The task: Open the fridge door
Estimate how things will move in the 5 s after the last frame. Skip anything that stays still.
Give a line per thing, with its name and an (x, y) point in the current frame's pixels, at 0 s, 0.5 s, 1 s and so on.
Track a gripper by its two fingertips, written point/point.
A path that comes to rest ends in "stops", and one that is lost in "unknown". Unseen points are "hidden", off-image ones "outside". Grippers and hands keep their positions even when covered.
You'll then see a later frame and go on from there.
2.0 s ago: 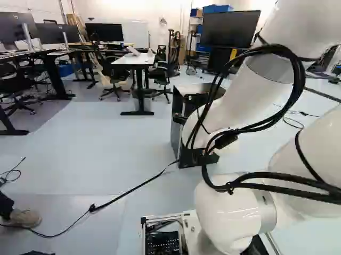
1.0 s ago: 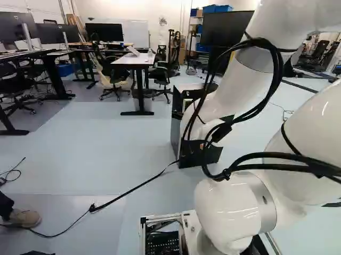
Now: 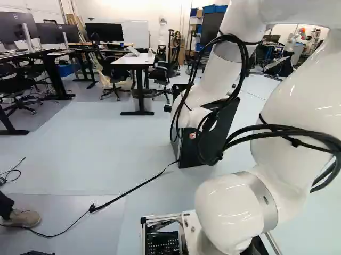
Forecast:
robot gripper: (188, 94)/(206, 102) (187, 92)/(199, 106) (186, 92)/(194, 110) (186, 93)/(190, 113) (186, 94)/(188, 115) (187, 95)/(187, 116) (187, 95)/(187, 117) (189, 96)/(188, 118) (192, 97)/(192, 119) (196, 98)/(196, 120) (197, 98)/(197, 120)

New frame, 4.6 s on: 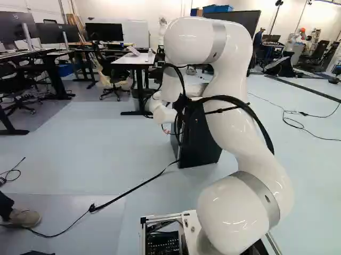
black mini fridge door: (205, 134) (205, 134) (205, 134) (207, 135) (213, 138) (222, 142) (229, 145) (236, 147) (240, 148) stops
black strap with cord: (104, 205) (104, 205) (104, 205) (105, 204) (108, 202) (112, 198) (114, 198) (117, 199) stops
robot gripper: (197, 98)/(197, 121) (197, 98)/(197, 120) (199, 99)/(198, 120) (201, 101)/(204, 123) (203, 110)/(212, 130) (210, 124)/(221, 143) (221, 137)/(228, 158) (228, 142)/(234, 165) (232, 139)/(242, 163) (238, 136)/(246, 160) (239, 132)/(245, 156)

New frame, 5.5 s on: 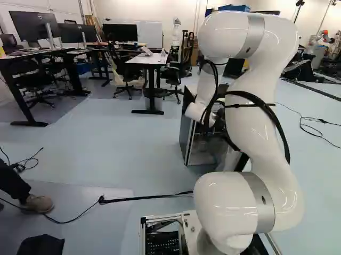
black mini fridge door: (245, 149) (252, 150) (257, 151) (262, 151) (265, 151) (267, 150) stops
black strap with cord: (119, 200) (124, 203) (129, 207) (135, 209) (140, 210) (143, 211) (146, 211) stops
robot gripper: (248, 130)/(249, 152) (264, 130)/(261, 153) (280, 132)/(274, 154) (291, 134)/(284, 155) (298, 135)/(290, 157) (303, 136)/(294, 157) (308, 137)/(298, 157) (306, 134)/(299, 155) (298, 130)/(297, 152) (291, 126)/(288, 148) (283, 121)/(281, 144)

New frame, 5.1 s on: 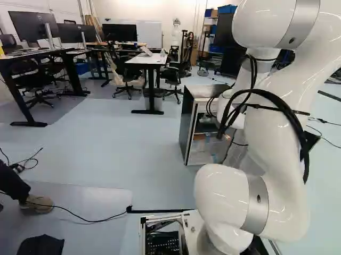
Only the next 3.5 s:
robot gripper: (282, 121)/(279, 143) (277, 117)/(276, 139) (271, 112)/(271, 135) (260, 107)/(263, 128) (239, 101)/(250, 118) (216, 99)/(234, 109) (199, 100)/(222, 104) (193, 102)/(217, 102)

